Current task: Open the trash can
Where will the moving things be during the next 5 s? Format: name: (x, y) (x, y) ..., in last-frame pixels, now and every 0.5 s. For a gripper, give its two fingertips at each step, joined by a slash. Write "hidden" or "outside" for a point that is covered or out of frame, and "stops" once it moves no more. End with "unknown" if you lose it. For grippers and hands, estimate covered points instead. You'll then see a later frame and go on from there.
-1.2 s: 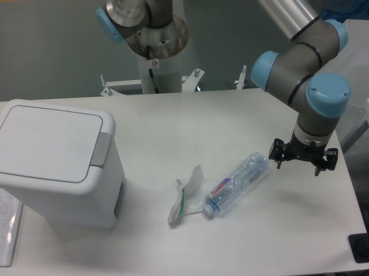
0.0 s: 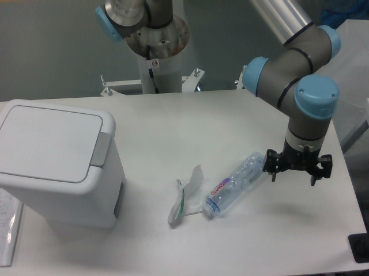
white trash can lid: (49, 144) (49, 144) (49, 144) (49, 144) (49, 144) (49, 144) (27, 132) (8, 122) stops
gripper: (315, 184)/(279, 180) (295, 192)/(257, 192) (261, 194)/(219, 193) (205, 184)/(161, 175) (169, 169)/(124, 161) (153, 163)/(109, 154) (149, 165)/(107, 156) (149, 166)/(107, 158) (166, 164)/(121, 156) (251, 169)/(208, 166) (312, 169)/(271, 167)

